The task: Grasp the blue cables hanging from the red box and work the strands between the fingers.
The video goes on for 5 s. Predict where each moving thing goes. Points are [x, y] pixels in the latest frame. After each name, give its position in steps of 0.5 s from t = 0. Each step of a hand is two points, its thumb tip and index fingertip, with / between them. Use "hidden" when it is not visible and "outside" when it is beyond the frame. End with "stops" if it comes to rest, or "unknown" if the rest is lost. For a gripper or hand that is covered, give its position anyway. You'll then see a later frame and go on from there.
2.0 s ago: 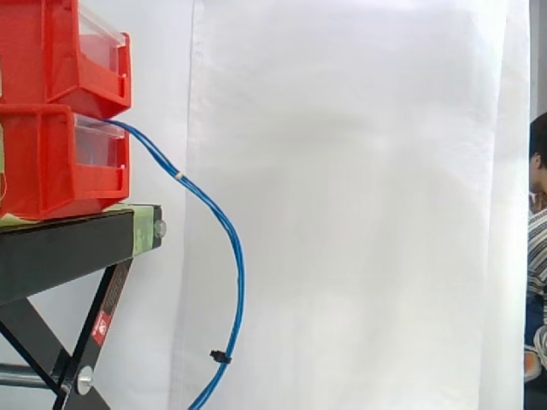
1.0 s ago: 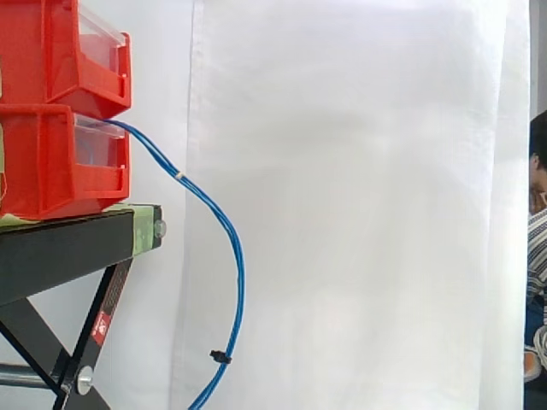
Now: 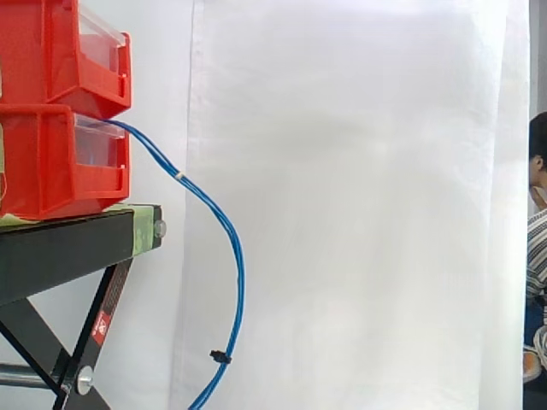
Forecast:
five-fingered robot hand: outside outside outside [419, 0]/[315, 36] [454, 0]/[334, 90] [475, 42]/[344, 164] [405, 126]/[292, 230] [374, 104]/[274, 205] [356, 162]/[265, 259] [322, 162]/[244, 261] [284, 163]/[219, 255]

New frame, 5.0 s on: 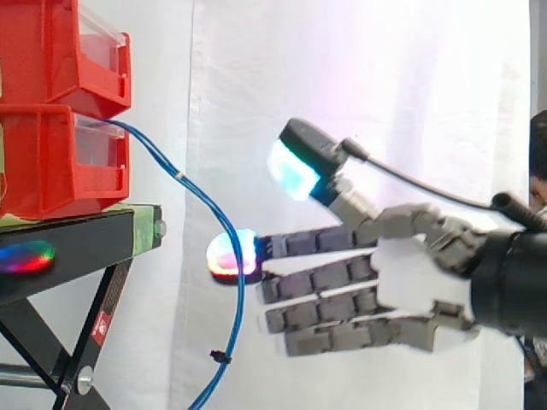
blue cable bundle: [234, 243] [234, 243] [234, 243] [234, 245] [233, 249] [230, 253] [226, 257] [228, 255] [231, 253] [233, 253] [238, 251]
five-fingered robot hand: [284, 163]/[219, 255] [218, 162]/[167, 253] [212, 150]/[164, 240] [200, 164]/[154, 253] [185, 195]/[139, 283] [176, 209]/[128, 297] [170, 208]/[117, 298] [175, 202]/[120, 299] [178, 196]/[123, 296] [178, 196]/[123, 296] [177, 196]/[124, 301]

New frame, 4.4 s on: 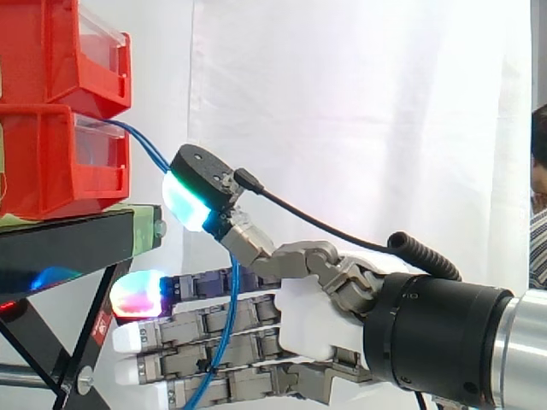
blue cable bundle: [232, 253] [237, 251] [242, 250] [250, 247] [256, 244] [256, 244] [274, 239] [274, 239] [277, 237] [279, 236] [297, 225]
five-fingered robot hand: [178, 196]/[123, 296] [177, 196]/[124, 300] [176, 196]/[124, 305] [179, 192]/[126, 304] [182, 187]/[128, 302] [184, 186]/[130, 302] [189, 152]/[135, 264] [184, 99]/[135, 207] [176, 88]/[133, 187] [170, 85]/[128, 179] [171, 60]/[129, 151]

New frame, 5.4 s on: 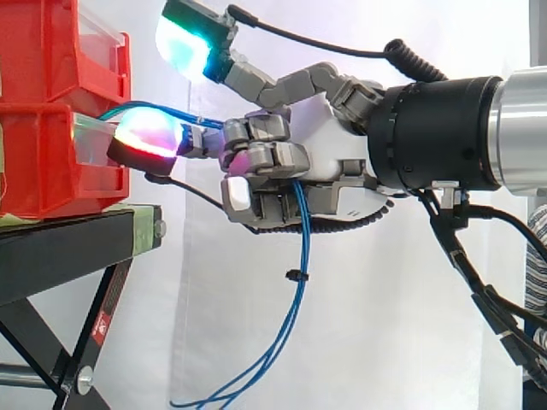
blue cable bundle: [305, 222] [311, 222] [315, 223] [318, 222] [315, 215] [312, 211] [310, 209] [311, 210] [313, 214] [316, 219] [318, 222]
five-fingered robot hand: [171, 43]/[131, 131] [167, 53]/[137, 120] [167, 63]/[142, 126] [167, 70]/[146, 129] [163, 69]/[144, 123] [160, 78]/[144, 119] [161, 89]/[143, 123] [160, 94]/[142, 126] [159, 100]/[141, 133] [158, 106]/[139, 139] [157, 111]/[138, 144]

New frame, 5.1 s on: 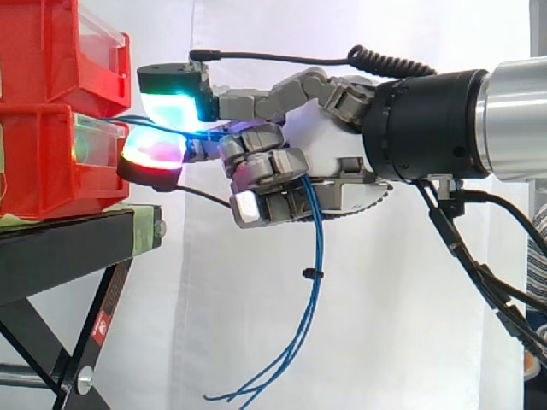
blue cable bundle: [318, 222] [320, 223] [320, 223] [320, 223] [320, 223] [320, 223] [326, 227] [333, 231] [339, 235] [354, 210] [357, 184]
five-fingered robot hand: [157, 111]/[138, 144] [158, 114]/[139, 145] [158, 114]/[139, 145] [158, 114]/[139, 145] [158, 114]/[139, 145] [158, 112]/[139, 145] [167, 125]/[148, 157] [176, 138]/[158, 168] [185, 150]/[167, 179] [201, 133]/[183, 162] [206, 111]/[189, 140]

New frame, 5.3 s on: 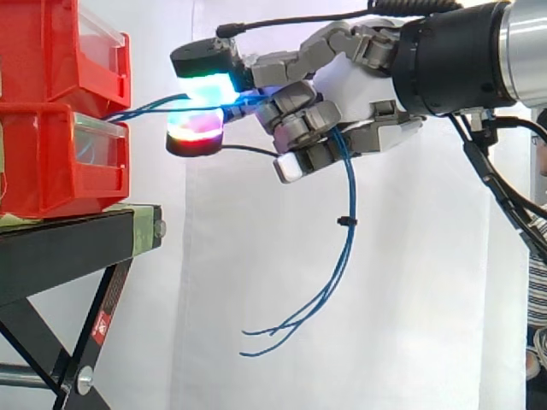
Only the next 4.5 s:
blue cable bundle: [349, 166] [344, 156] [344, 157] [344, 157] [344, 157] [342, 155] [342, 156] stops
five-fingered robot hand: [199, 94]/[182, 122] [191, 84]/[179, 114] [190, 81]/[179, 113] [188, 79]/[179, 112] [186, 76]/[179, 112] [192, 91]/[174, 122] stops

